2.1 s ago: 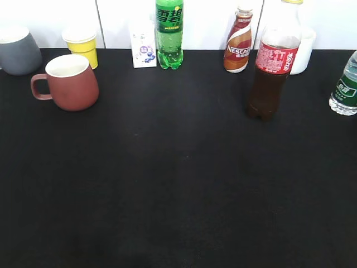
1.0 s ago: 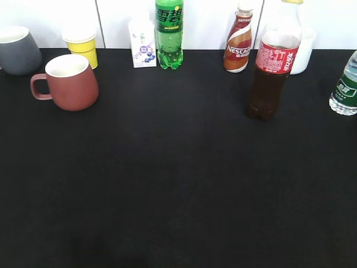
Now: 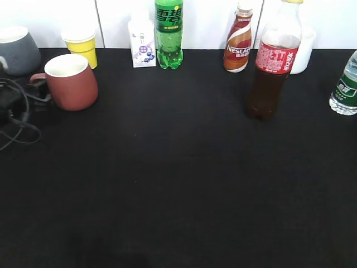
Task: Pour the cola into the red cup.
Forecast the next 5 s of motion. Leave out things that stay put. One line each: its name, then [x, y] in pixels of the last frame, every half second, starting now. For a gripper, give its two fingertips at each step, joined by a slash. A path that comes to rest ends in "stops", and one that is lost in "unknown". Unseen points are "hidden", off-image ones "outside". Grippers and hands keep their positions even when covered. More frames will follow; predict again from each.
red mug: [69, 83] [71, 67] [82, 76] [95, 92] [110, 104] [129, 107] [149, 110] [177, 107] [217, 99] [224, 97] [224, 98]
cola bottle with red label: [274, 62] [274, 62] [274, 62] [274, 62] [274, 58] [277, 42] [279, 27] [287, 13] [302, 2] [318, 2] [319, 1]
robot's left gripper: [27, 86]/[47, 87] [56, 68]/[58, 69] [84, 74]/[86, 75] [90, 77]/[91, 78] [89, 76]/[91, 77] [89, 76]/[91, 77] [93, 80]/[95, 81] [195, 59]/[196, 60] [201, 63]/[203, 65] stops
robot's right gripper: outside outside outside outside [264, 99]/[294, 90] [251, 71]/[279, 64] [248, 67]/[268, 60] outside outside outside outside

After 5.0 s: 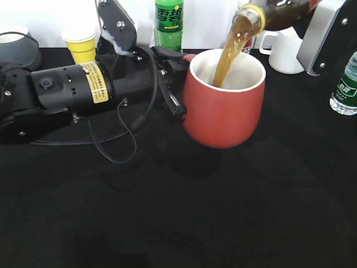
red mug: [224, 98] [223, 99] [214, 82] [171, 68] [72, 70] [69, 90] stops
cola bottle with red label: [319, 1] [319, 0] hidden hidden [303, 17] [298, 23] [279, 47] [272, 53] stops
robot's left gripper: [200, 64]/[202, 66] [200, 65]/[202, 67] [199, 64]/[201, 66] [136, 40]/[138, 41] [41, 66]/[43, 66] [34, 81]/[49, 84] [21, 62]/[41, 68] [2, 52]/[23, 59] outside/[18, 119] outside outside
robot's right gripper: outside outside outside outside outside outside [257, 49]/[278, 45] [252, 66]/[278, 60] [287, 93]/[317, 81] outside outside

